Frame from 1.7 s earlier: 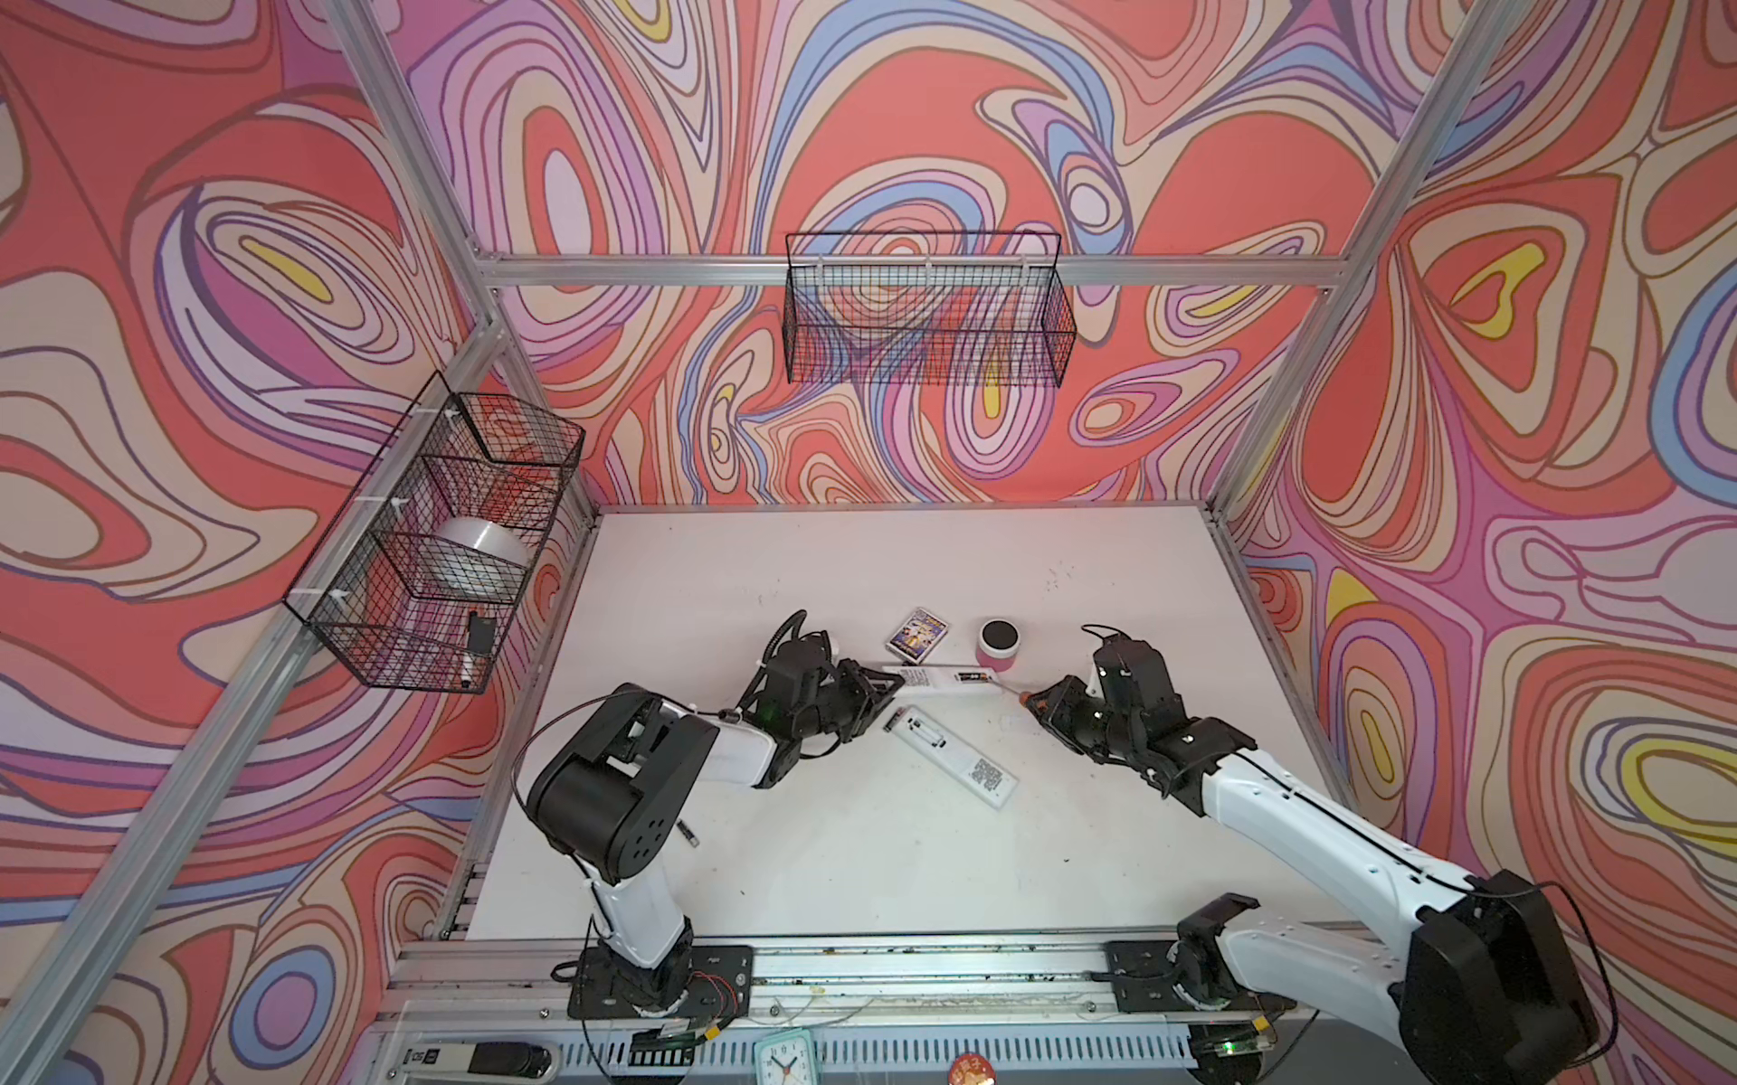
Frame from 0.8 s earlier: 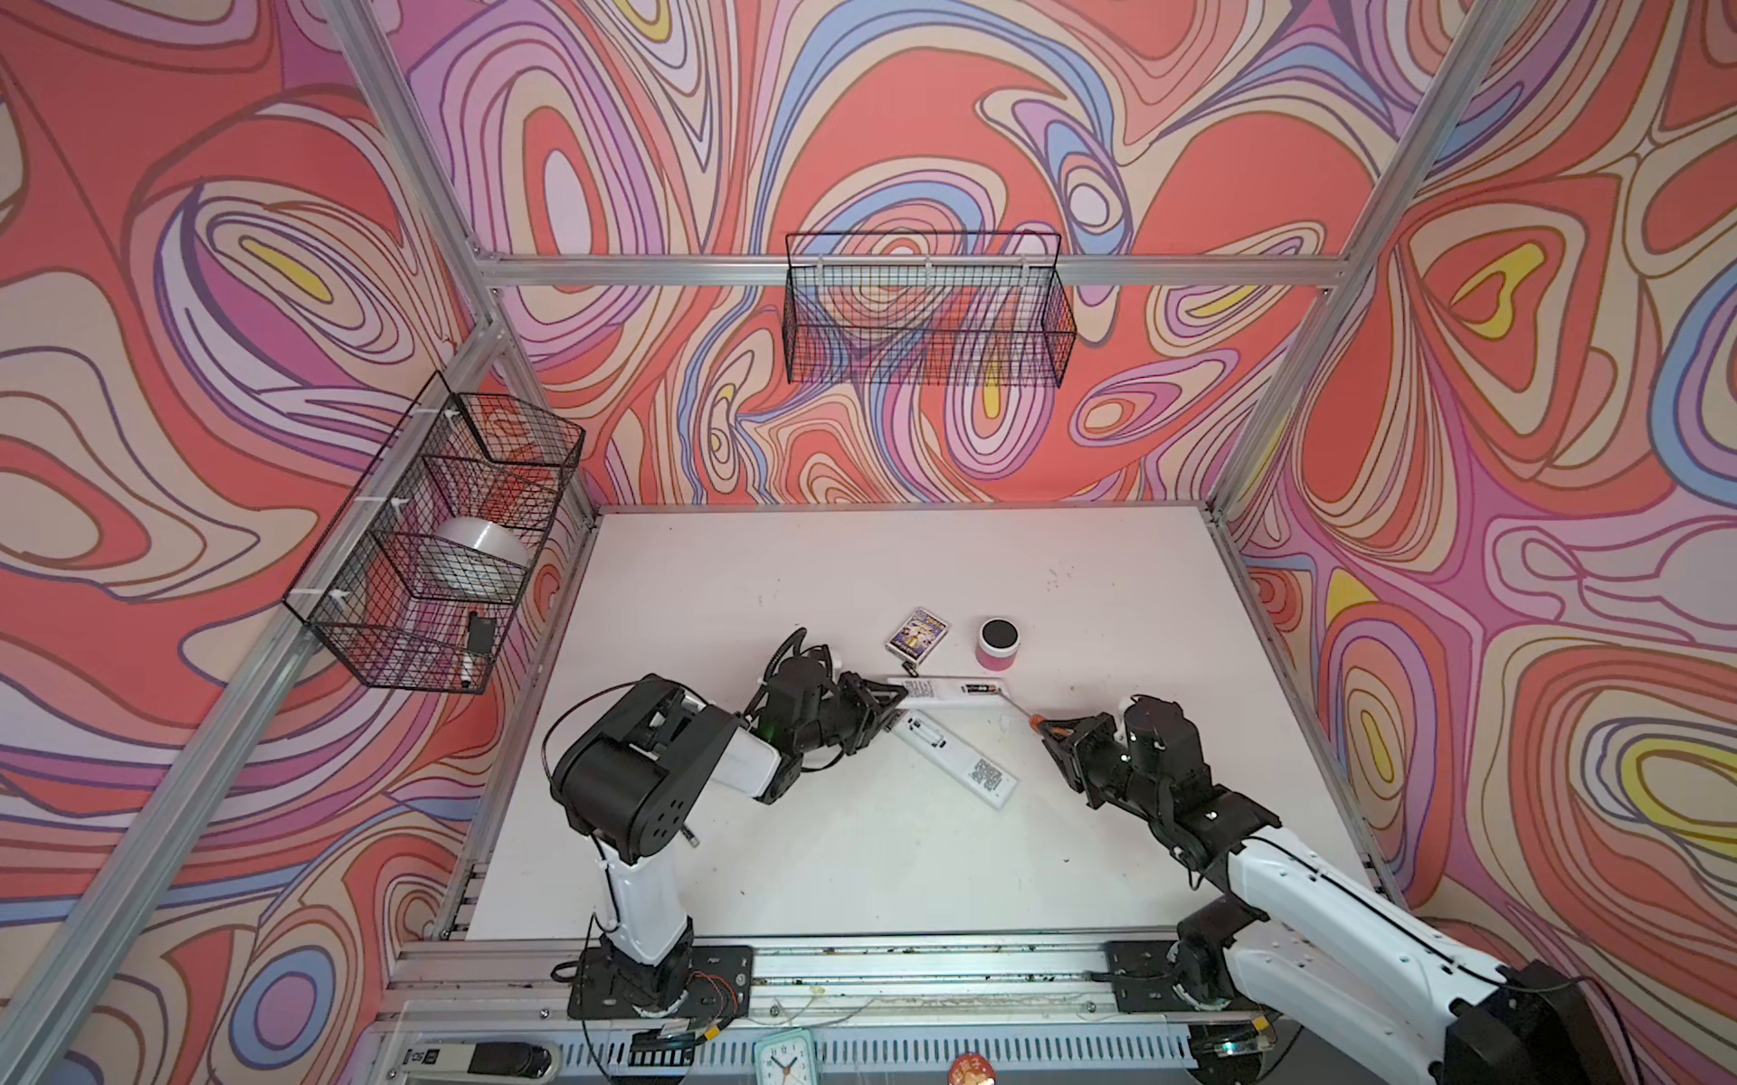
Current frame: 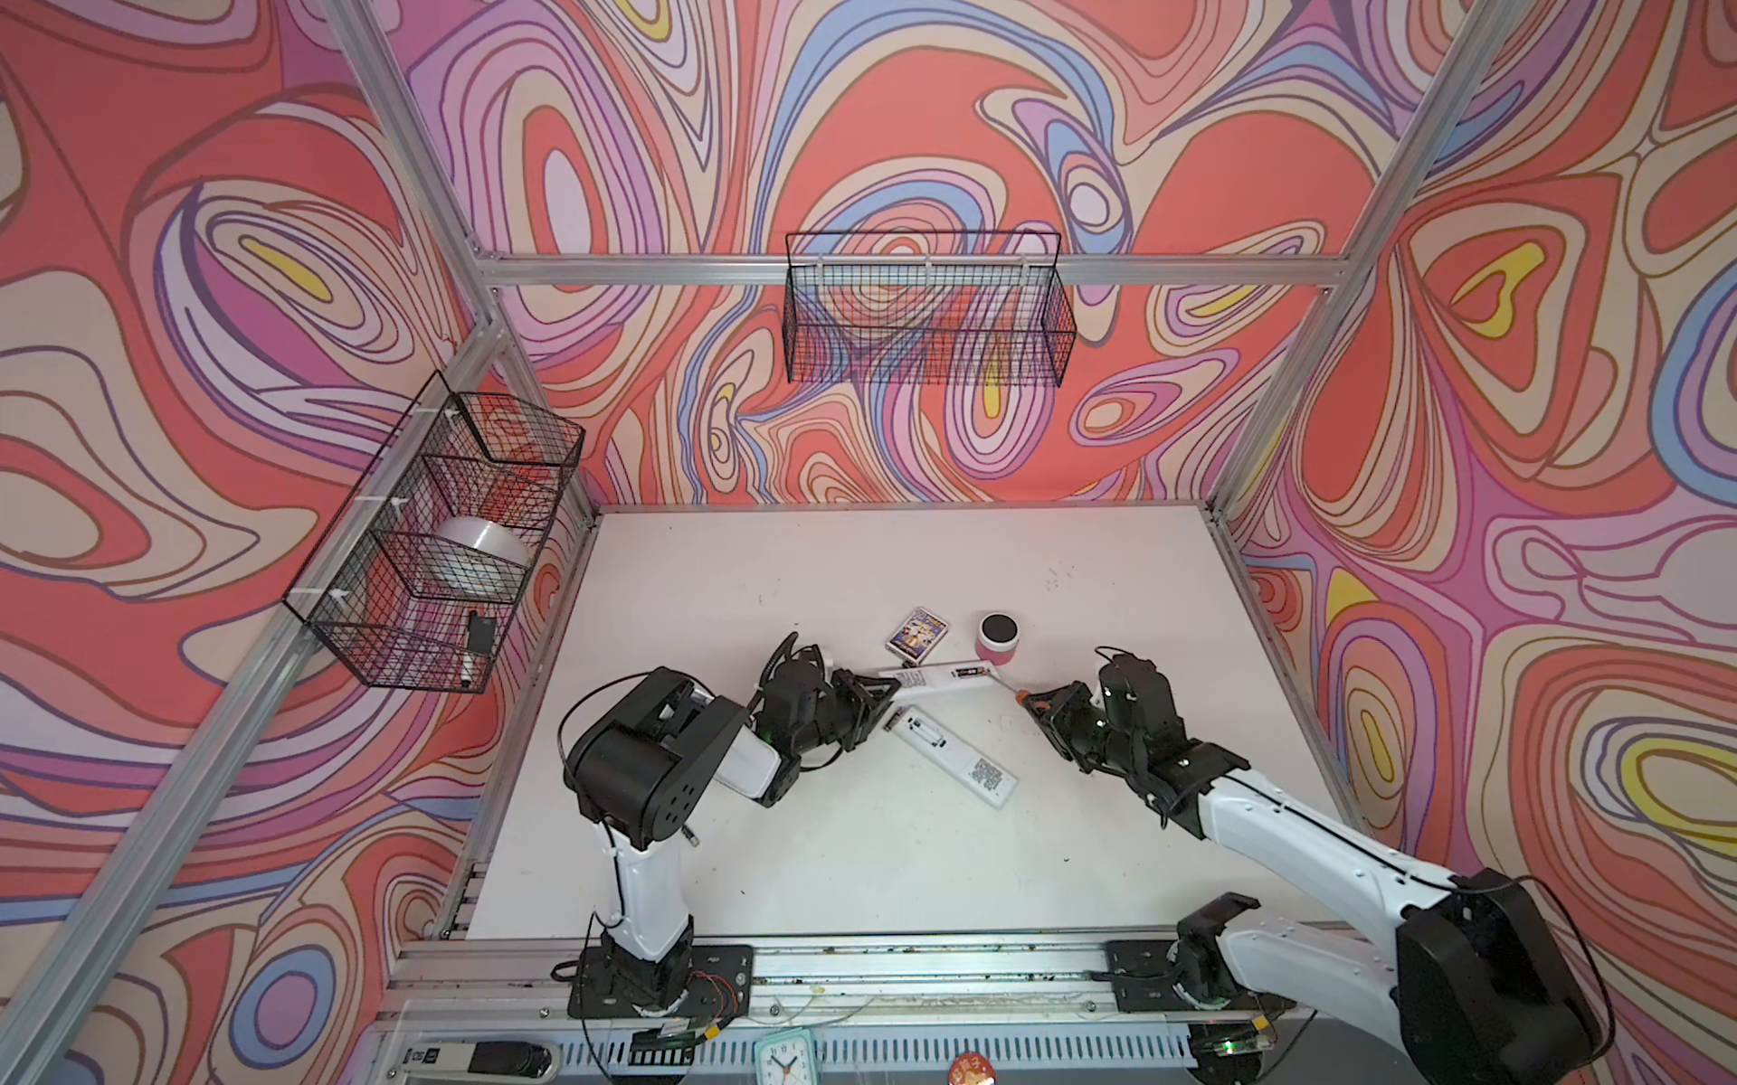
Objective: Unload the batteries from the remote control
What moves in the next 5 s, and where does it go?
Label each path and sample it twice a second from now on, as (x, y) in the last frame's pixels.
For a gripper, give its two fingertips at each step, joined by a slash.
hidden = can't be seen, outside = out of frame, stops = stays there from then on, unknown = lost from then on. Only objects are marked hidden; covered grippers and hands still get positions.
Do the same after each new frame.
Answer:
robot's left gripper: (897, 694)/(899, 687) (903, 701)/(906, 694) (901, 718)/(922, 677) (901, 734)/(925, 695) (907, 734)/(917, 719) (914, 723)/(921, 713) (922, 712)/(926, 705) (928, 710)/(931, 702) (929, 719)/(931, 711) (918, 713)/(925, 709) (904, 716)/(912, 715)

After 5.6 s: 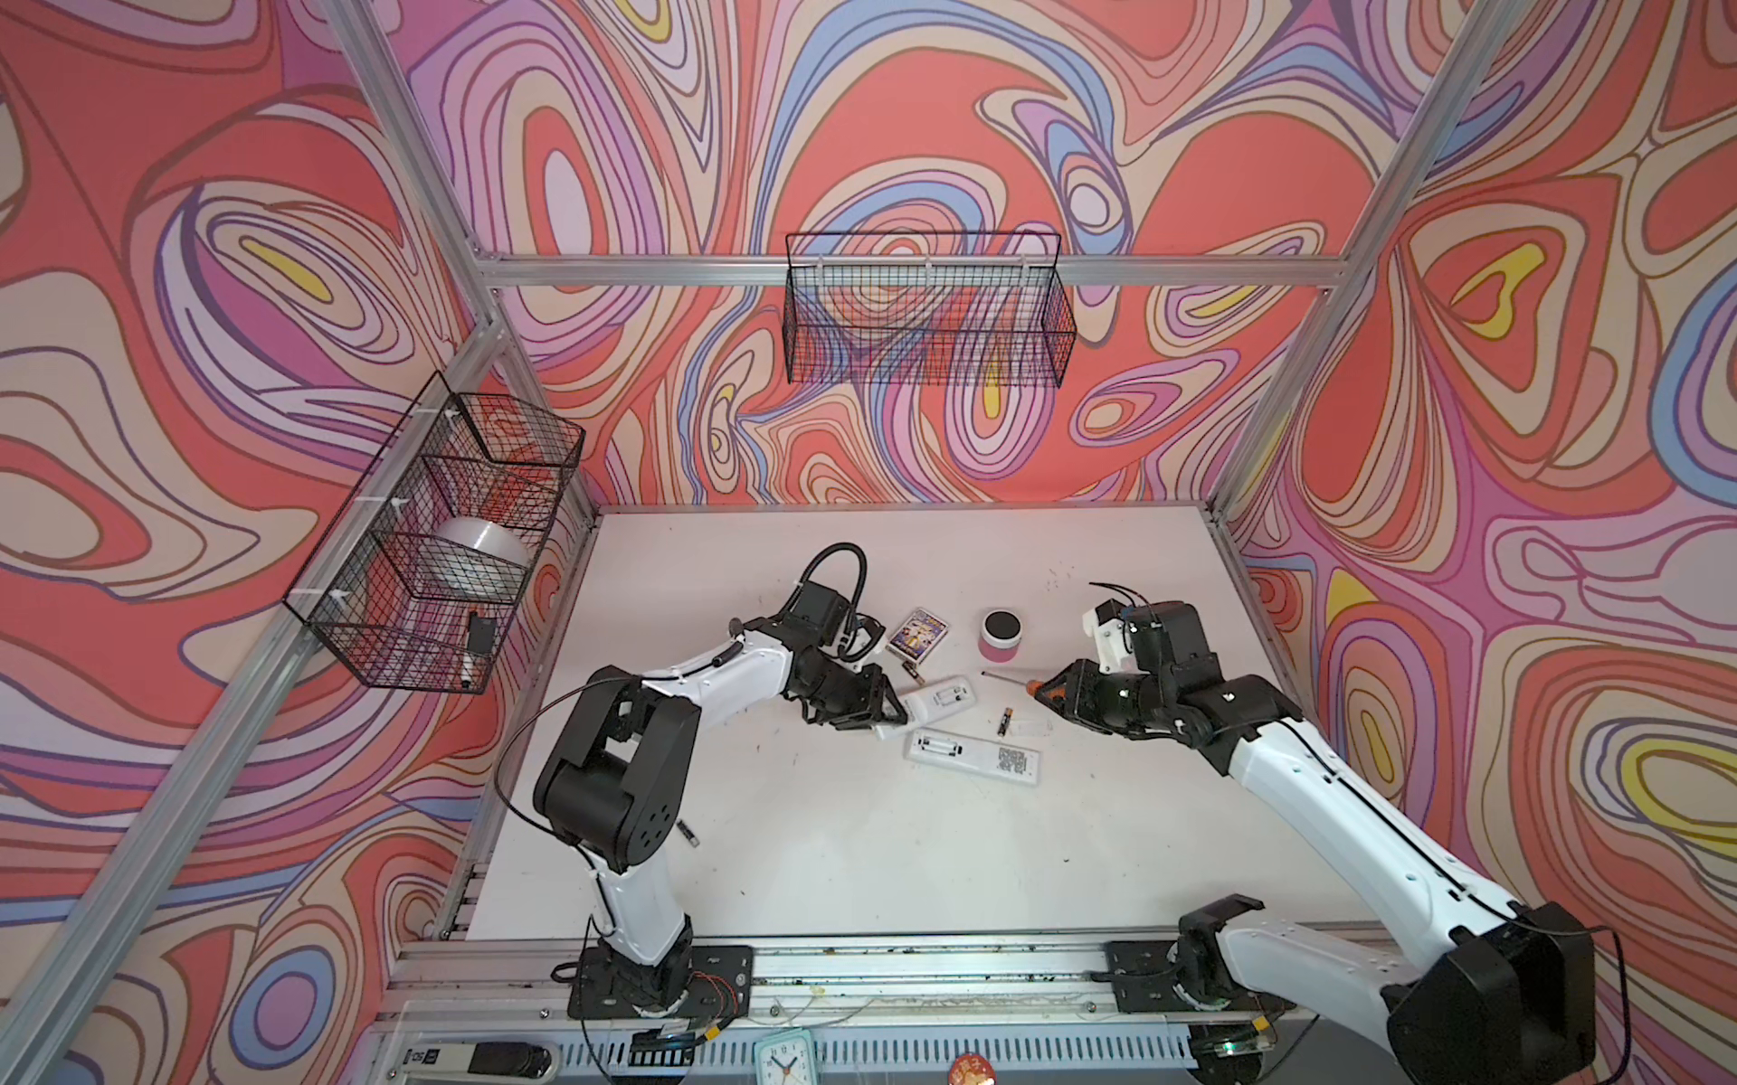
orange-handled screwdriver: (1037, 689) (1030, 682) (1000, 638) (984, 611) (980, 612) (964, 620) (894, 667) (796, 725) (779, 748) stops
robot's left gripper: (887, 724)/(906, 720) (846, 746)/(895, 728) (872, 656)/(900, 621) (931, 612)/(939, 569) (947, 596)/(949, 584) (946, 582)/(946, 579) (854, 623)/(854, 621) (772, 694)/(774, 693) (767, 702)/(769, 701) (762, 711)/(779, 701) (744, 681)/(795, 654)
robot's right gripper: (1038, 693)/(1051, 699) (1034, 689)/(1047, 695) (1003, 645)/(1012, 651) (989, 612)/(996, 619) (985, 620)/(991, 627) (984, 621)/(990, 628) (1007, 650)/(1029, 664) (1032, 655)/(1067, 668) (1055, 645)/(1090, 660) (1052, 640)/(1087, 655) (1073, 601)/(1108, 616)

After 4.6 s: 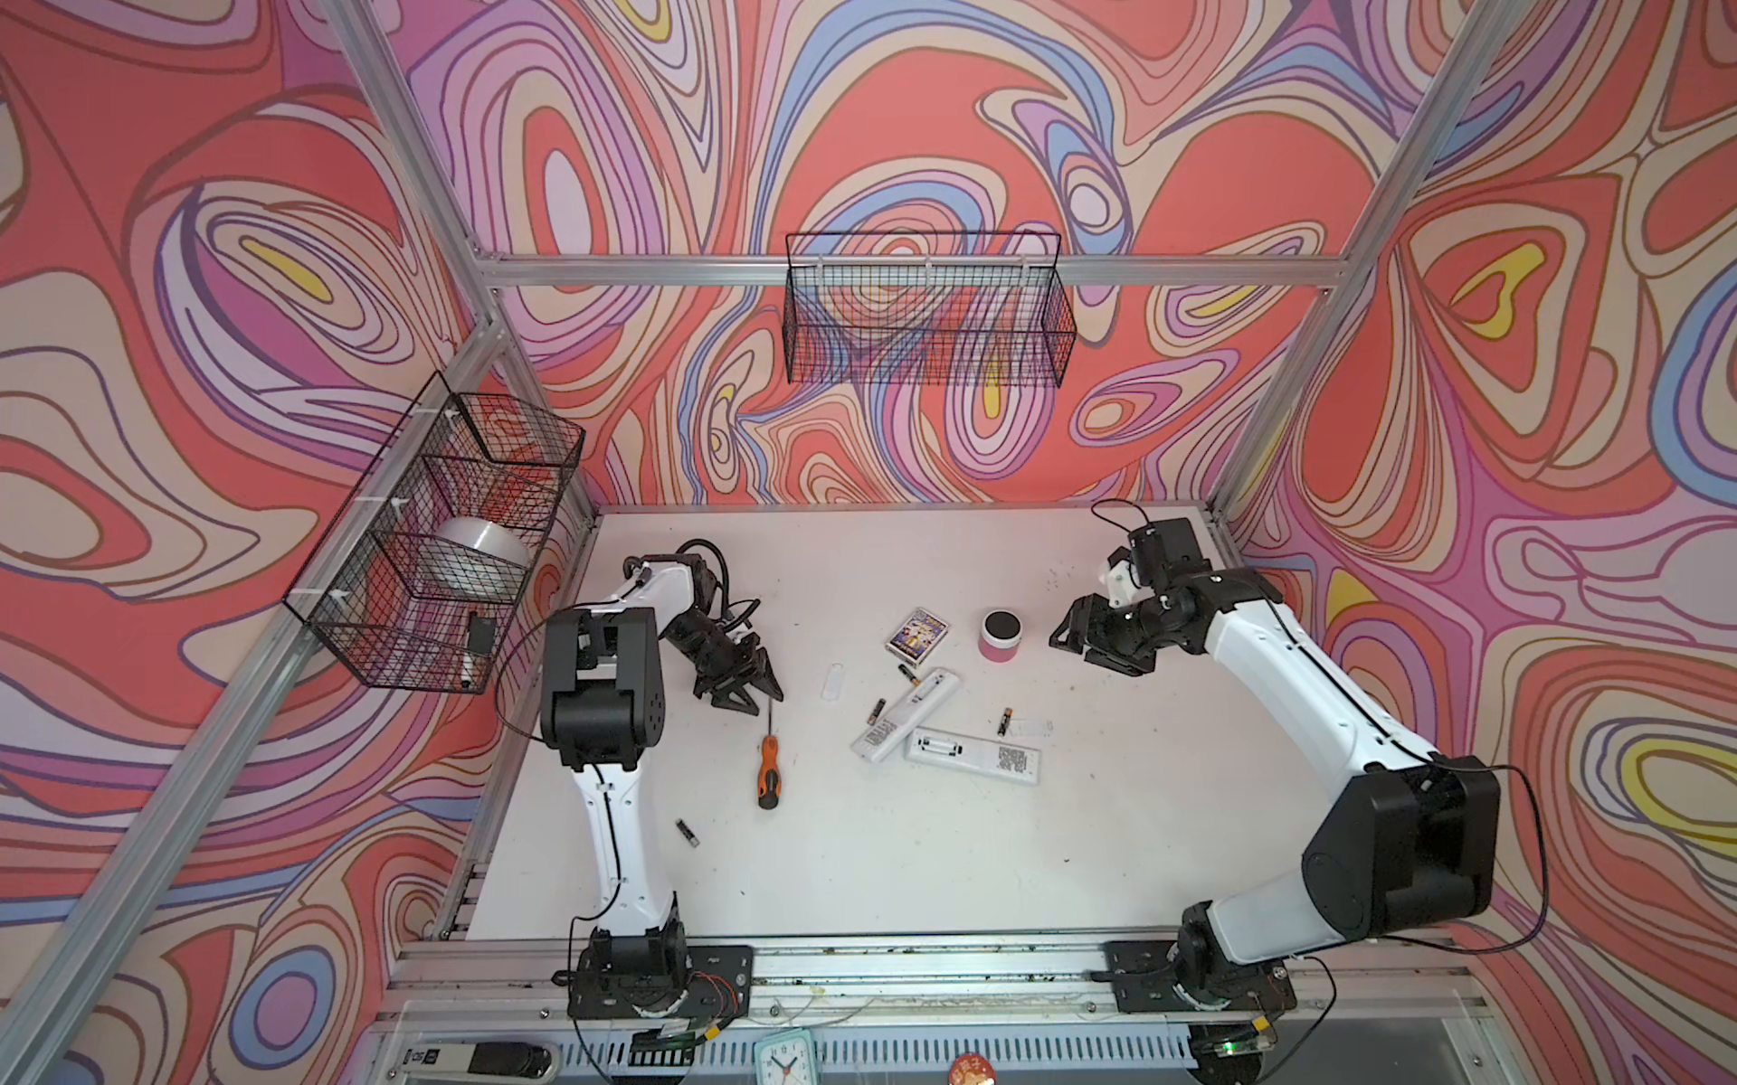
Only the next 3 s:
robot's left gripper: (758, 712)/(782, 698) (743, 667)/(796, 643) (734, 662)/(793, 646) (688, 651)/(755, 639) (681, 659)/(746, 657) (685, 672)/(748, 676) (666, 660)/(731, 657)
robot's right gripper: (1053, 641)/(1087, 657) (1079, 587)/(1115, 599) (1098, 593)/(1134, 595) (1085, 618)/(1119, 616) (1093, 629)/(1127, 627) stops

